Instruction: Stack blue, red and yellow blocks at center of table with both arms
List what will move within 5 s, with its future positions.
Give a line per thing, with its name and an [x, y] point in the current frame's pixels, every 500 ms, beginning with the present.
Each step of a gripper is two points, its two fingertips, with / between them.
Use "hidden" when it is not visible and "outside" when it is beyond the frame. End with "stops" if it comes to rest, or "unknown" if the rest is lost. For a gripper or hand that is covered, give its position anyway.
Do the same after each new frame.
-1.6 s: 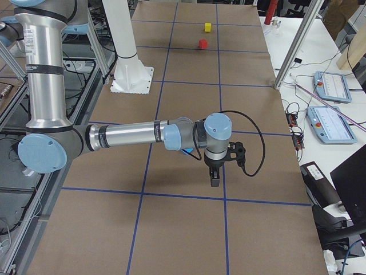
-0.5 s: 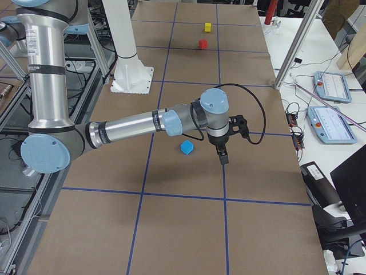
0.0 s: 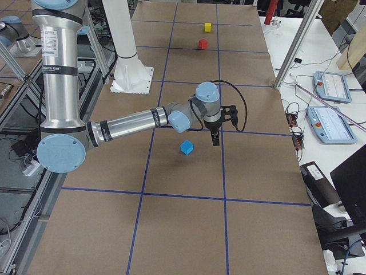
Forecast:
blue block: [187, 147] [187, 147] [187, 147] [187, 147] [187, 147] [187, 148] [187, 149] [189, 144] [195, 123] [202, 102] [207, 85]
robot's right gripper: [215, 129]/[217, 145] [203, 133]/[202, 148] [192, 135]/[192, 150] [183, 139]/[191, 151] [181, 140]/[191, 150] [186, 141]/[196, 152] [184, 142]/[194, 153] [183, 143]/[192, 153] [190, 137]/[194, 143] [205, 105]/[207, 112] [206, 80]/[207, 86]

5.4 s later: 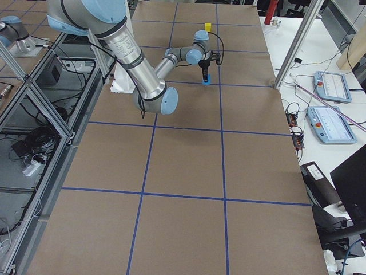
robot's left gripper: outside outside outside outside [215, 1]/[209, 6] [210, 19]/[203, 23] [210, 34]/[201, 38] [210, 40]/[201, 44] [208, 41]/[200, 45] [205, 45]/[197, 48] [205, 46]/[200, 48]
robot's right gripper: [206, 78]/[206, 83] [207, 76]/[207, 82] [211, 71]/[211, 81] [228, 76]/[230, 86] [241, 101]/[247, 114] [233, 136]/[242, 153] [229, 145]/[238, 163] [229, 146]/[238, 163] [229, 146]/[238, 164] stops

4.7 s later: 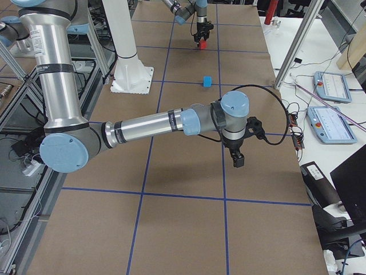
red block: [203, 44] [208, 45] [212, 46] [210, 57] [208, 67] [207, 74] stops
robot's left gripper: [204, 46]/[197, 49] [207, 45]/[202, 48] [213, 49]/[210, 52] [208, 62]/[207, 66] [207, 71]/[207, 76] [206, 73]/[206, 78] [205, 74]/[206, 79] [206, 74]/[206, 79] [206, 74]/[206, 79] [207, 73]/[207, 80] [208, 69]/[207, 77]
robot's right gripper: [228, 147]/[236, 165] [225, 150]/[233, 168] [222, 155]/[229, 173] stops

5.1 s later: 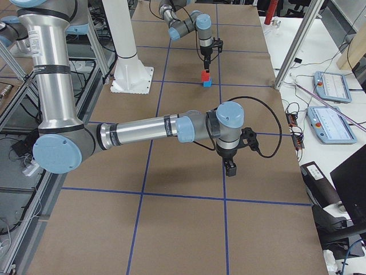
yellow block: hidden [208, 27] [208, 27] [208, 27] [208, 27] [208, 27] [209, 27] [214, 26] [219, 26] [215, 37] [211, 49]
robot's left gripper: [208, 65]/[207, 73] [208, 38]/[203, 45] [206, 17]/[202, 23] [205, 20]/[203, 25] [205, 23]/[204, 28] [207, 25]/[206, 30] [207, 25]/[206, 30] [209, 26]/[208, 30] [218, 25]/[217, 28] [219, 32]/[218, 36] [211, 52]/[211, 57]

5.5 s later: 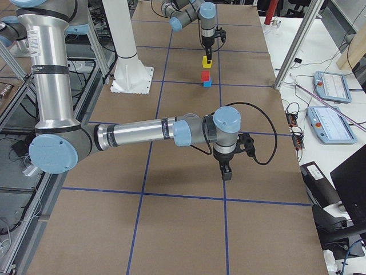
yellow block: [207, 62] [204, 66] [204, 68] [205, 68] [205, 68] [207, 69] stops
robot's left gripper: [207, 60]/[207, 65] [204, 65]/[204, 70] [204, 66]/[205, 71] [205, 66]/[205, 72] [205, 66]/[206, 71] [207, 68]/[208, 73] [208, 68]/[209, 73] [208, 65]/[209, 73] [212, 54]/[212, 63] [217, 22]/[214, 29] outside
robot's right gripper: [219, 159]/[225, 178] [219, 159]/[225, 178] [220, 159]/[225, 177] [220, 158]/[225, 177] [220, 158]/[226, 177] [220, 158]/[226, 177] [220, 158]/[226, 177] [221, 157]/[226, 176] [221, 158]/[227, 177] [219, 161]/[224, 180] [210, 171]/[213, 191]

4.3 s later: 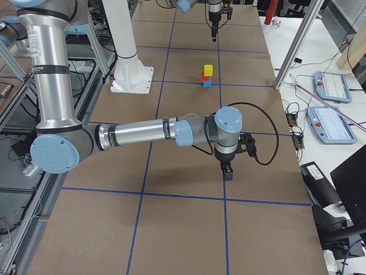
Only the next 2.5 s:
robot's left gripper: [215, 34]/[213, 42] [221, 0]/[217, 6] outside outside stops
robot's right gripper: [220, 159]/[226, 178] [213, 167]/[217, 187] [206, 176]/[209, 196] stops

